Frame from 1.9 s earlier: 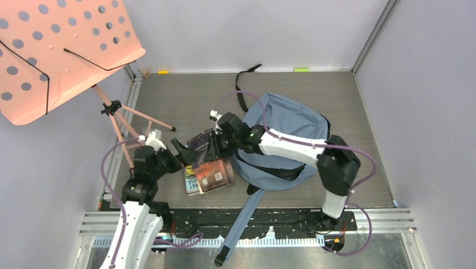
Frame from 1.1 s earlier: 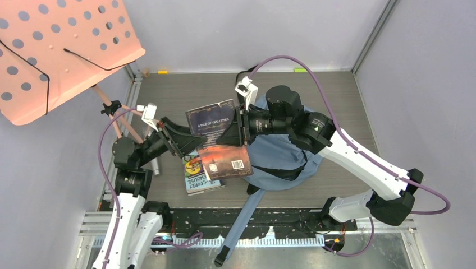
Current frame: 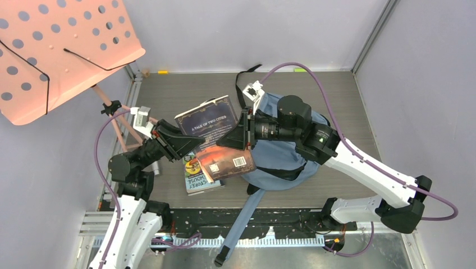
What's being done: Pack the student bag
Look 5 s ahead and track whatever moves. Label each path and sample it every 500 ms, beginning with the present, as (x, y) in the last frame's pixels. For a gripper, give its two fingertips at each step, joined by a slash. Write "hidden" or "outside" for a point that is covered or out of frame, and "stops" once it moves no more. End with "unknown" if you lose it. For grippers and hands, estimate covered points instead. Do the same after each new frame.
dark and orange A Tale of Two Cities book: (215, 139) (223, 138) (230, 137) (228, 137) (226, 137) (233, 143) (237, 147) (239, 147) (241, 146) (242, 143) (243, 140)
robot's left gripper: (204, 133)/(204, 136) (204, 133)/(211, 137) (215, 142)/(225, 140) (245, 144)/(253, 146) (243, 143)/(250, 148) (235, 147)/(243, 151) (235, 148)/(241, 153) (234, 148)/(236, 156) (231, 149)/(233, 157) (227, 152)/(229, 161) (224, 155)/(222, 170)
robot's right gripper: (218, 142)/(220, 139) (244, 144)/(248, 142) (230, 141)/(232, 139) (218, 135)/(219, 134) (226, 138)/(228, 136) (234, 143)/(237, 141) (238, 146)/(241, 145) (241, 146)/(243, 144) (240, 145)/(242, 143) (240, 143)/(242, 141) (241, 138)/(243, 136)

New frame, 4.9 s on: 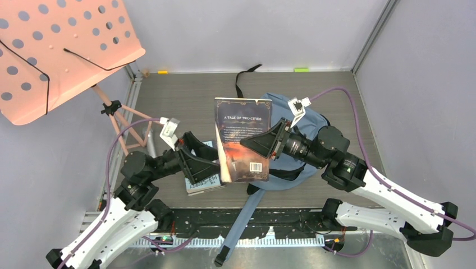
dark and orange A Tale of Two Cities book: (243, 140) (241, 138) (234, 139) (233, 147) (236, 152) (230, 156) (221, 161) (213, 165) (220, 163) (238, 158) (252, 152)
blue backpack: (281, 142) (281, 142) (281, 142) (281, 142) (281, 142) (281, 142) (281, 142) (280, 142) (279, 141) (274, 140) (271, 140)
robot's left gripper: (225, 154)/(224, 167) (225, 155)/(222, 169) (231, 149)/(232, 157) (234, 149)/(235, 153) (233, 151)/(234, 153) (219, 156)/(222, 157) (207, 159)/(211, 160) (209, 161)/(213, 161) (213, 160)/(216, 160) (235, 155)/(237, 153) (246, 149)/(249, 147)
robot's right gripper: (241, 139)/(243, 138) (239, 139)/(241, 137) (234, 141)/(236, 139) (232, 151)/(234, 149) (238, 153)/(240, 151) (256, 147)/(274, 137) (270, 166)/(287, 155) (267, 171)/(281, 160) (278, 151)/(278, 151) (278, 128)/(278, 128) (273, 123)/(273, 123)

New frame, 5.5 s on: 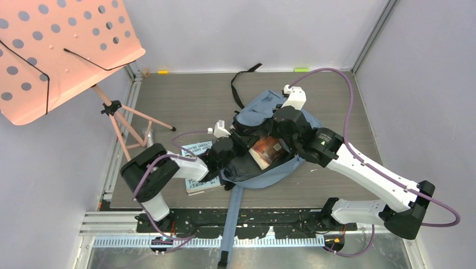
dark and orange A Tale of Two Cities book: (263, 143) (270, 139) (272, 139) (274, 141) (280, 138) stops
light blue Treehouse book: (201, 167) (201, 167) (201, 167) (201, 167) (201, 167) (201, 167) (201, 167) (201, 167) (201, 167) (199, 166) (192, 160)
robot's left gripper: (255, 139)/(257, 136) (264, 134)/(269, 131) (256, 140)/(267, 134) (257, 153)/(262, 150) (268, 142)/(273, 140) (255, 141)/(270, 142) (208, 152)/(227, 151) (180, 181)/(199, 172) (189, 187)/(199, 181) (189, 185)/(191, 183) (184, 179)/(185, 178)
robot's right gripper: (270, 121)/(271, 121) (272, 121)/(272, 121) (276, 122)/(276, 122) (276, 123)/(276, 123) (275, 123)/(276, 123) (279, 121)/(279, 121) (286, 124)/(286, 124) (284, 127)/(284, 127) stops

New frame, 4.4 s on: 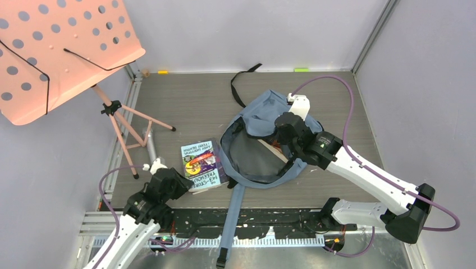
light blue Treehouse book: (200, 166) (193, 160) (196, 154) (205, 152) (213, 152) (216, 151) (215, 151) (213, 150) (213, 148) (213, 146) (225, 150)
robot's left gripper: (188, 185)/(191, 183) (186, 182)/(187, 181) (182, 157)/(184, 157) (192, 157)/(195, 158) (213, 161)/(216, 163) (213, 161)/(220, 162) (206, 160)/(220, 163) (205, 151)/(217, 152) (212, 145)/(218, 145) (213, 144)/(217, 144) (225, 149)/(228, 149)

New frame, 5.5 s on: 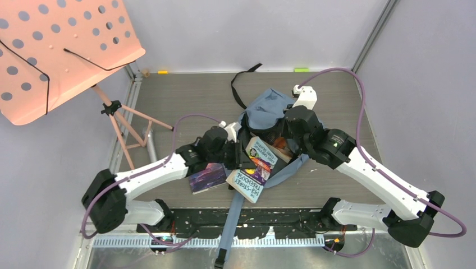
light blue Treehouse book: (253, 169) (262, 162) (273, 150) (276, 144) (274, 147) (275, 151) (276, 152) (279, 146) (282, 141) (285, 136) (286, 134)
robot's left gripper: (252, 166)/(255, 166) (262, 158)/(265, 157) (271, 146)/(274, 145) (273, 143)/(275, 141) (259, 151)/(273, 147) (259, 168)/(275, 167) (270, 171)/(275, 171) (279, 148)/(283, 148) (276, 144)/(284, 144) (265, 149)/(279, 155) (217, 156)/(236, 159)
robot's right gripper: (283, 121)/(283, 121) (286, 124)/(287, 124) (288, 125)/(288, 125) (286, 124)/(286, 124) (286, 125)/(286, 125) (286, 125)/(286, 125) (284, 125)/(284, 125) (284, 125)/(284, 125) (284, 125)/(285, 125) (286, 124)/(286, 124) (282, 135)/(296, 135)

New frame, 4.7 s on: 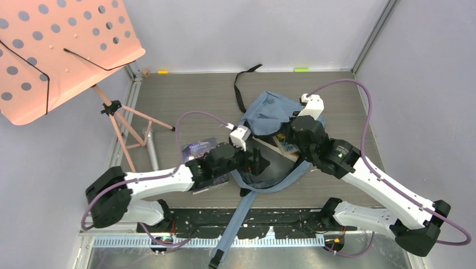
robot's left gripper: (253, 153)/(269, 161) (200, 158)/(219, 156) (180, 166)/(197, 155) (176, 171)/(192, 159) (176, 172)/(191, 161) (185, 167)/(194, 160) (185, 167)/(192, 161) stops
robot's right gripper: (287, 125)/(287, 125) (274, 147)/(292, 146) (242, 144)/(259, 141) (213, 145)/(228, 142) (210, 148)/(226, 145) (206, 151)/(220, 149) (206, 152)/(221, 147) (206, 137)/(220, 131) (211, 130)/(226, 123) (200, 132)/(214, 125) (204, 141)/(217, 136)

